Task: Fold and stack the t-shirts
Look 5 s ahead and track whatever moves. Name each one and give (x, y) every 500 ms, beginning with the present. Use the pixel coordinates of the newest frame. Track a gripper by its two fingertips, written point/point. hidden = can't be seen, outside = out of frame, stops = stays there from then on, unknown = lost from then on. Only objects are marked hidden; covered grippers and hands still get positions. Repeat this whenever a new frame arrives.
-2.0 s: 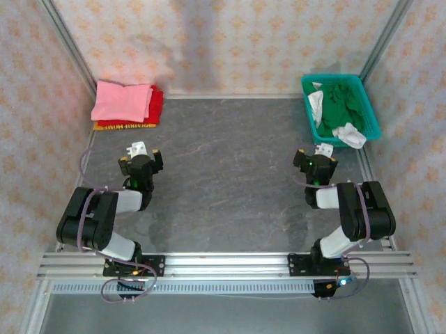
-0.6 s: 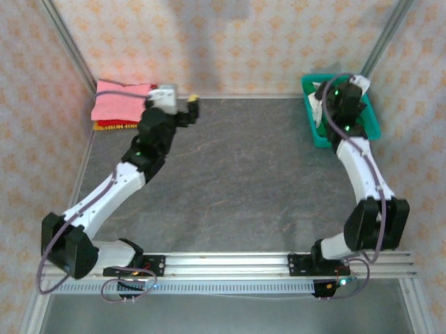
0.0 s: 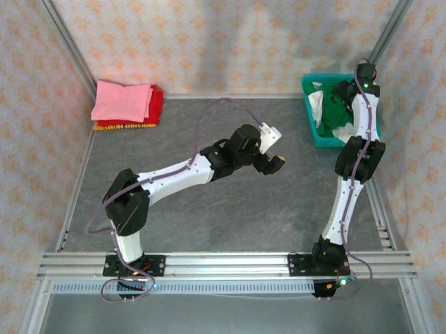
green t-shirt: (337, 109) (337, 109) (336, 108) (333, 106) (328, 106) (300, 105) (249, 130) (231, 164) (231, 163) (229, 161) (224, 158)
robot's left gripper: (265, 140)/(281, 157) (257, 150)/(273, 166) (258, 149)/(274, 164) (253, 129)/(272, 144) (237, 140)/(256, 155) (227, 129)/(247, 144) (195, 130)/(210, 137) (186, 146)/(204, 154) (209, 173)/(223, 181) (197, 181)/(197, 181) (171, 159)/(171, 159)
robot's right gripper: (338, 94)/(353, 108) (329, 104)/(341, 115) (335, 106)/(335, 106) (340, 81)/(340, 81) (332, 99)/(332, 99) (331, 43)/(331, 43) (262, 78)/(264, 78) (252, 120)/(268, 124) (252, 166)/(266, 171) (254, 184)/(254, 184) (276, 150)/(276, 150)

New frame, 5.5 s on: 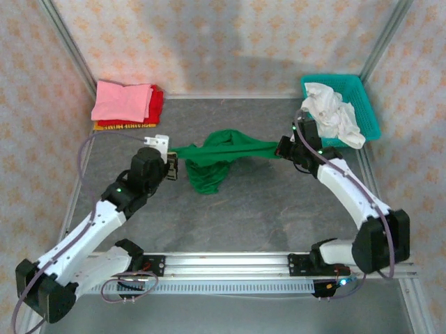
green t-shirt: (220, 156) (207, 157) (220, 150) (218, 180) (220, 182) (220, 176) (221, 168) (222, 168) (222, 168) stops
robot's left gripper: (172, 154)/(172, 154) (144, 135)/(144, 135) (153, 78)/(154, 78) (136, 118)/(157, 119) (166, 158)/(179, 157) (168, 171)/(178, 168) (173, 196)/(181, 192) (173, 148)/(189, 145) (190, 141)/(203, 142) (184, 155)/(196, 155) (179, 164)/(192, 162)
robot's right gripper: (282, 146)/(282, 146) (306, 127)/(306, 127) (298, 69)/(298, 69) (258, 82)/(274, 86) (260, 154)/(271, 157) (249, 149)/(259, 153) (228, 116)/(236, 119) (244, 124)/(255, 128) (265, 162)/(277, 165) (264, 155)/(276, 159) (264, 140)/(276, 145)

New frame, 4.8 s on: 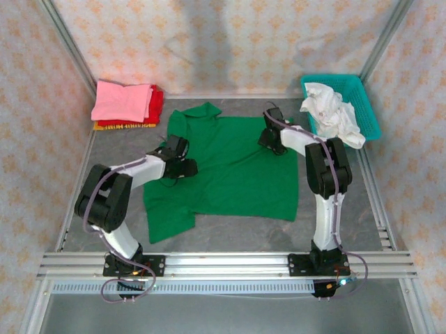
green t-shirt: (217, 168) (220, 168) (220, 168) (220, 167) (220, 166) (220, 166) (220, 162) stops
robot's left gripper: (182, 171)/(193, 169) (177, 134)/(192, 133) (178, 138)/(188, 139) (162, 134)/(164, 134) (141, 123)/(155, 122) (173, 129)/(185, 129) (185, 123)/(196, 121) (184, 115)/(197, 112) (150, 155)/(167, 149) (151, 218)/(164, 212) (150, 229)/(161, 223)
robot's right gripper: (265, 142)/(276, 147) (263, 146)/(278, 152) (265, 150)/(280, 156) (270, 150)/(283, 157) (271, 149)/(284, 156) (268, 131)/(279, 136) (269, 125)/(279, 130) (265, 115)/(275, 122) (256, 141)/(271, 143) (250, 175)/(265, 171) (254, 169)/(270, 165)

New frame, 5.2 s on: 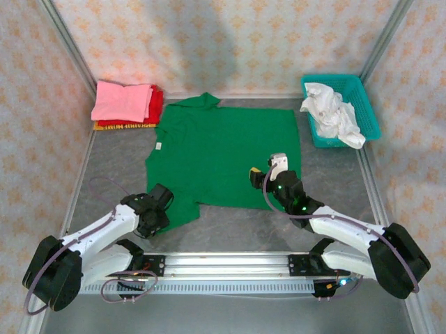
green t-shirt: (220, 159) (219, 160) (219, 160) (219, 160) (219, 160) (221, 160) (223, 159) (225, 151) stops
robot's left gripper: (152, 229)/(161, 224) (156, 226)/(156, 226) (159, 217)/(159, 217) (157, 216)/(157, 216) (155, 213)/(155, 213) (150, 211)/(150, 211) (155, 186)/(155, 186) (164, 158)/(164, 158) (166, 148)/(166, 148) (168, 126)/(179, 126) (173, 163)/(183, 161)
robot's right gripper: (254, 169)/(272, 165) (263, 167)/(283, 166) (291, 192)/(308, 202) (287, 208)/(299, 216) (292, 210)/(292, 210) (299, 212)/(299, 212) (301, 190)/(301, 190) (305, 177)/(305, 177) (304, 167)/(304, 167) (300, 147)/(306, 150) (276, 168)/(284, 170)

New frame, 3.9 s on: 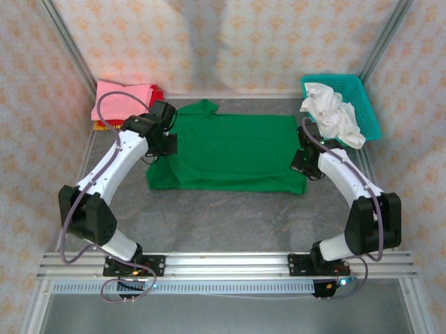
robot's left gripper: (166, 150)/(166, 150) (167, 130)/(178, 130) (170, 157)/(180, 156) (182, 168)/(192, 166) (179, 175)/(189, 173) (181, 176)/(188, 175) (186, 168)/(186, 168) (199, 149)/(201, 149) (194, 142)/(205, 142) (169, 157)/(178, 155) (160, 172)/(168, 168)
robot's right gripper: (304, 170)/(304, 170) (299, 152)/(305, 154) (280, 163)/(288, 166) (263, 171)/(271, 171) (262, 164)/(269, 164) (264, 163)/(273, 164) (265, 163)/(274, 163) (265, 162)/(275, 163) (265, 162)/(276, 163) (273, 160)/(281, 164) (276, 163)/(284, 169)

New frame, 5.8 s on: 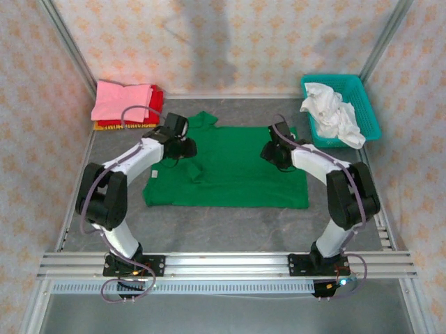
robot's left gripper: (185, 151)/(192, 150) (194, 164)/(199, 163) (196, 157)/(197, 157) (181, 156)/(185, 155) (171, 182)/(175, 180) (171, 138)/(180, 135) (190, 128)/(200, 128) (192, 125)/(202, 125) (195, 130)/(198, 130) (192, 127)/(196, 127) (191, 124)/(191, 124)
robot's right gripper: (266, 154)/(276, 159) (263, 158)/(273, 163) (263, 157)/(273, 161) (264, 156)/(274, 161) (266, 163)/(275, 169) (264, 147)/(274, 153) (268, 143)/(279, 149) (270, 147)/(281, 152) (271, 150)/(282, 155) stops

